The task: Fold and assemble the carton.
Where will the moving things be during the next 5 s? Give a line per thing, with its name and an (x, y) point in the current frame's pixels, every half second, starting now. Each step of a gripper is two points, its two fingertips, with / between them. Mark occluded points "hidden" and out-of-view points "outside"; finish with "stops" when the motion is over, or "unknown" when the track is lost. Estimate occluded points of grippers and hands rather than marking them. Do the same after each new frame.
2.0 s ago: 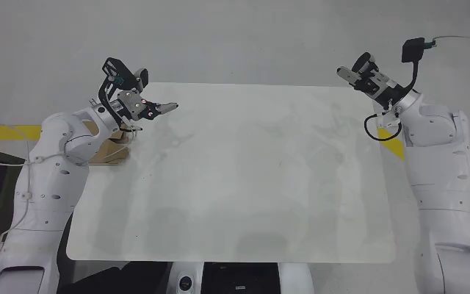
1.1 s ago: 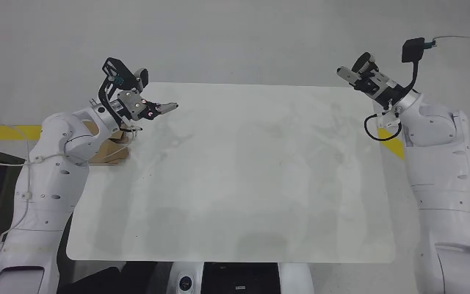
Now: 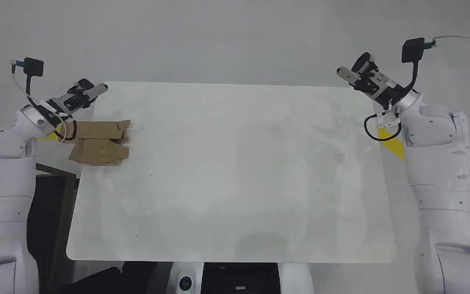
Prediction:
brown cardboard carton: (98, 142) (98, 142) (98, 142) (98, 142) (98, 142) (97, 133) (97, 119) (122, 93) (163, 110) (205, 126) (208, 136)
robot's left gripper: (93, 86)/(106, 86) (59, 93)/(64, 81) (36, 114)/(44, 93) (42, 135)/(51, 110) (59, 143)/(68, 117) (72, 134)/(74, 123) (64, 104)/(63, 104) (92, 65)/(92, 64) (159, 70)/(159, 70) (198, 88)/(198, 88) (212, 105)/(212, 105)
robot's right gripper: (338, 72)/(354, 58) (338, 72)/(354, 58) (338, 72)/(354, 58) (338, 72)/(354, 58) (338, 72)/(354, 58) (338, 72)/(354, 58) (338, 72)/(354, 58) (338, 72)/(354, 58) (338, 72)/(354, 58) (332, 78)/(345, 66) (290, 103)/(291, 92)

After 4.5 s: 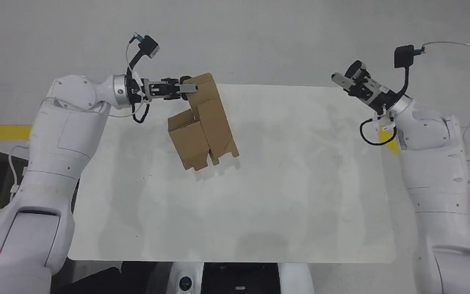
brown cardboard carton: (205, 126) (208, 136) (212, 146) (213, 150) (212, 149) (213, 142) (225, 123) (233, 110) (233, 109) (232, 110) (227, 118)
robot's left gripper: (198, 88)/(198, 88) (212, 105)/(212, 105) (216, 112)/(216, 112) (215, 110)/(215, 110) (217, 112)/(217, 112) (208, 98)/(206, 98) (186, 93)/(182, 95) (199, 116)/(195, 119) (212, 124)/(210, 125) (214, 124)/(214, 124) (206, 129)/(206, 129)
robot's right gripper: (332, 78)/(345, 66) (290, 103)/(291, 92) (252, 127)/(251, 114) (236, 147)/(233, 127) (225, 145)/(224, 138) (226, 137)/(226, 137) (242, 106)/(242, 106) (251, 102)/(251, 102) (249, 103)/(249, 103) (250, 99)/(248, 100) (274, 93)/(266, 93)

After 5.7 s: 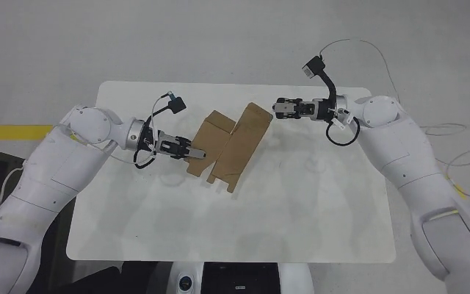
brown cardboard carton: (228, 147) (232, 162) (232, 163) (231, 164) (232, 169) (232, 171) (230, 170) (228, 168) (230, 164) (232, 146) (229, 131)
robot's left gripper: (206, 155)/(206, 155) (209, 170)/(209, 170) (209, 170)/(209, 170) (210, 169)/(210, 169) (209, 175)/(209, 175) (210, 175)/(210, 175) (208, 172)/(208, 172) (208, 171)/(208, 171) (206, 167)/(208, 171) (197, 145)/(200, 147) (200, 136)/(205, 126)
robot's right gripper: (275, 108)/(272, 108) (268, 124)/(266, 120) (268, 124)/(266, 120) (267, 124)/(267, 121) (263, 141)/(261, 137) (257, 152)/(254, 145) (257, 157)/(255, 150) (251, 160)/(251, 155) (250, 157)/(250, 157) (257, 136)/(257, 136) (249, 126)/(249, 127)

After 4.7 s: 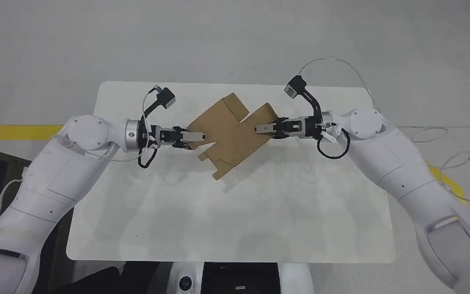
brown cardboard carton: (232, 135) (228, 128) (229, 127) (224, 128) (223, 127) (223, 126) (222, 132) (220, 139) (220, 147) (221, 153) (221, 153)
robot's left gripper: (199, 140)/(204, 137) (198, 134)/(200, 120) (193, 128)/(188, 110) (196, 123)/(191, 103) (195, 122)/(192, 101) (199, 122)/(199, 112) (201, 120)/(201, 120) (201, 120)/(201, 120) (208, 140)/(208, 140) (209, 146)/(209, 146) (208, 146)/(208, 146)
robot's right gripper: (254, 129)/(254, 130) (250, 125)/(250, 125) (251, 126)/(251, 126) (246, 128)/(246, 128) (244, 126)/(244, 126) (245, 125)/(245, 125) (246, 125)/(246, 125) (256, 124)/(266, 123) (259, 137)/(252, 130) (243, 146)/(234, 140) (239, 144)/(230, 141)

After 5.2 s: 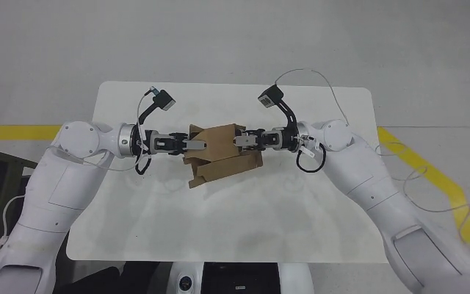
brown cardboard carton: (221, 153) (224, 151) (228, 150) (229, 148) (226, 148) (224, 147) (224, 146) (225, 145) (221, 156) (222, 147) (222, 139)
robot's left gripper: (207, 146)/(207, 146) (207, 146)/(207, 146) (208, 147)/(208, 147) (204, 145)/(203, 148) (202, 146)/(190, 142) (208, 143)/(197, 139) (210, 141)/(206, 144) (197, 135)/(191, 134) (195, 133)/(190, 130) (201, 138)/(196, 136) (194, 131)/(191, 129)
robot's right gripper: (237, 142)/(228, 141) (232, 141)/(227, 141) (222, 145)/(221, 145) (221, 144)/(221, 144) (222, 140)/(222, 140) (213, 143)/(213, 143) (211, 143)/(211, 143) (217, 140)/(217, 140) (212, 154)/(212, 154) (206, 161)/(207, 161) (215, 136)/(215, 136)

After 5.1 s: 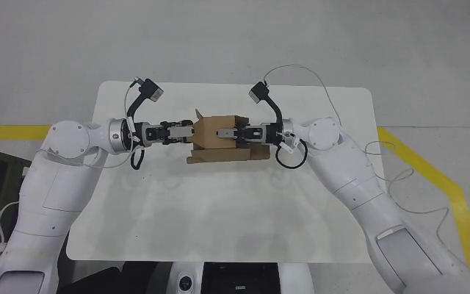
brown cardboard carton: (222, 137) (225, 123) (220, 118) (218, 114) (228, 117) (239, 125) (243, 134) (240, 136) (235, 139) (236, 132) (238, 122)
robot's left gripper: (196, 132)/(192, 131) (201, 138)/(198, 139) (208, 145)/(206, 148) (207, 143)/(205, 146) (202, 140)/(199, 143) (179, 125)/(181, 122) (186, 138)/(200, 138) (193, 140)/(207, 142) (195, 138)/(208, 140) stops
robot's right gripper: (216, 133)/(216, 133) (220, 117)/(220, 117) (215, 113)/(215, 113) (208, 122)/(208, 122) (218, 116)/(218, 116) (235, 123)/(235, 123) (242, 134)/(242, 134) (236, 135)/(236, 135) (228, 141)/(228, 141) (223, 144)/(223, 144) (225, 137)/(225, 137)

